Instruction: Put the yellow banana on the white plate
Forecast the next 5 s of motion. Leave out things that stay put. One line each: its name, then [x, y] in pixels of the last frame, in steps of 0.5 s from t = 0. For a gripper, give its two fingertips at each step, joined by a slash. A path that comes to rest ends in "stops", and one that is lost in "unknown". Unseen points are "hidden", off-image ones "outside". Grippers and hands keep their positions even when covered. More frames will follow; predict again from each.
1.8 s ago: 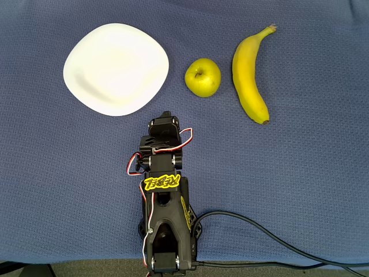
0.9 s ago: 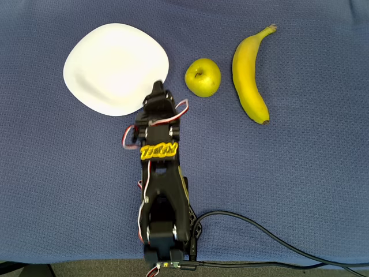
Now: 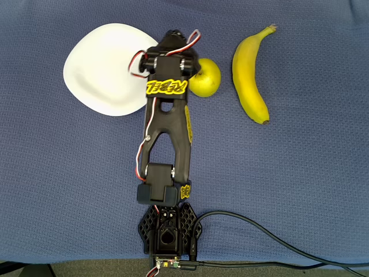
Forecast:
black robot gripper: [174, 39]/[175, 34] [204, 46]/[205, 42] [227, 54]/[229, 50] [233, 65]/[235, 61] [233, 71]/[235, 66] [226, 71]/[242, 36] [230, 73]/[284, 51] [231, 77]/[290, 72] [230, 80]/[284, 89] [231, 81]/[275, 90] [232, 81]/[261, 87]

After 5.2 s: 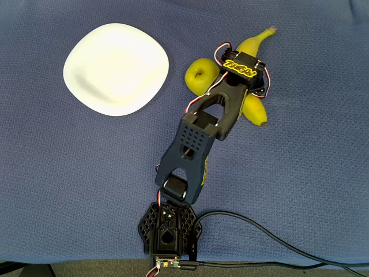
yellow banana: [246, 78] [227, 73] [204, 67] [166, 65] [140, 67] [131, 65] [118, 68] [113, 70] [111, 71] [113, 72] [113, 73]
black robot gripper: [232, 81]/[255, 85] [214, 78]/[238, 77] [191, 75]/[216, 69] [156, 74]/[178, 61] [132, 78]/[150, 62] [123, 75]/[139, 59] [111, 78]/[126, 61] [107, 80]/[121, 63] [105, 80]/[118, 63] [106, 81]/[124, 58] [106, 81]/[127, 56]

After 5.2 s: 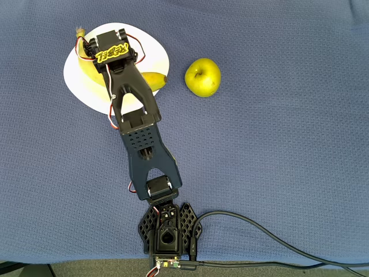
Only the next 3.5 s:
black robot gripper: [105, 81]/[127, 56] [109, 78]/[130, 54] [135, 90]/[151, 70] [156, 106]/[166, 92] [171, 123]/[175, 115] [171, 129]/[174, 123] stops

